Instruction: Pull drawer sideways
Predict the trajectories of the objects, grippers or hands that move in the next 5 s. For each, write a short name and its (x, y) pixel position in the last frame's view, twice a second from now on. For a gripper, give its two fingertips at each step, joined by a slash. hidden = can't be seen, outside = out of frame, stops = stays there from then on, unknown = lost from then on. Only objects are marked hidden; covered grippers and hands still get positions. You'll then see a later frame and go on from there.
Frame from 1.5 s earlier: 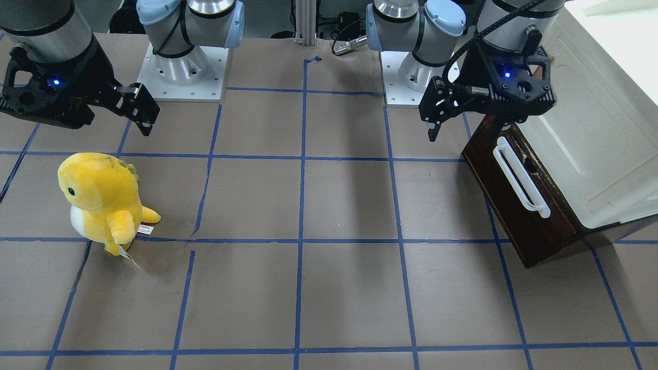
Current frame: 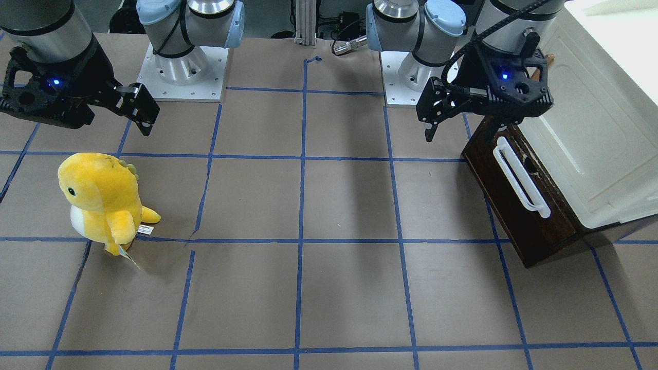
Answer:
robot's left gripper: (482, 141)/(429, 140) (476, 145)/(425, 146) (446, 162)/(403, 171) (471, 173)/(432, 188) (503, 182)/(466, 194) (520, 190)/(488, 198) (534, 188)/(502, 194) (536, 186)/(508, 191) (528, 187)/(519, 189) (526, 188)/(517, 189) (522, 189)/(513, 191)

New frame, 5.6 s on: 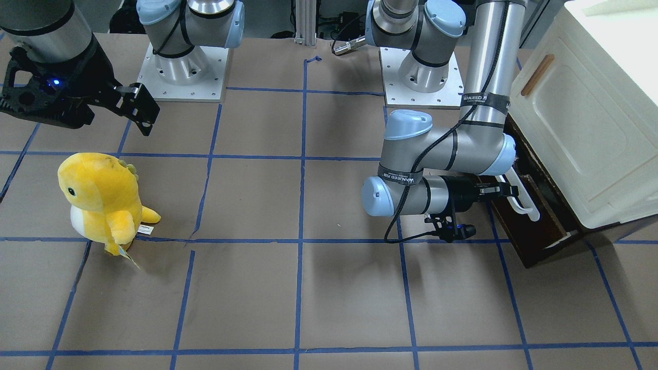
dark wooden drawer with white handle: (548, 179) (544, 180) (540, 180) (536, 181) (533, 182) (531, 182) (528, 183) (526, 183) (523, 183) stops
robot's left gripper: (518, 190)/(509, 192) (514, 192)/(505, 193) (510, 193)/(501, 194) (505, 193)/(497, 195) (502, 194)/(494, 195) (499, 194)/(491, 195) (495, 195)/(488, 196) (494, 195)/(486, 196) (492, 196)/(485, 197) (487, 198)/(480, 199) (484, 199)/(477, 199)

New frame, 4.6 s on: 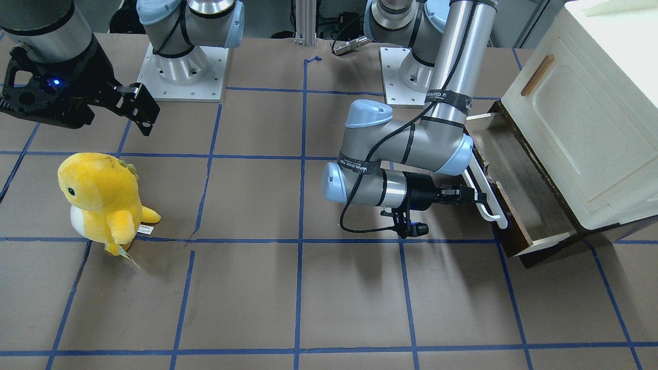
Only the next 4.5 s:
robot's left gripper: (486, 198)/(479, 199) (484, 199)/(477, 199) (480, 198)/(473, 199) (481, 198)/(473, 199) (492, 191)/(464, 202) (501, 172)/(455, 187) (492, 154)/(438, 162) (491, 148)/(437, 145) (484, 149)/(432, 149) (478, 151)/(427, 150)

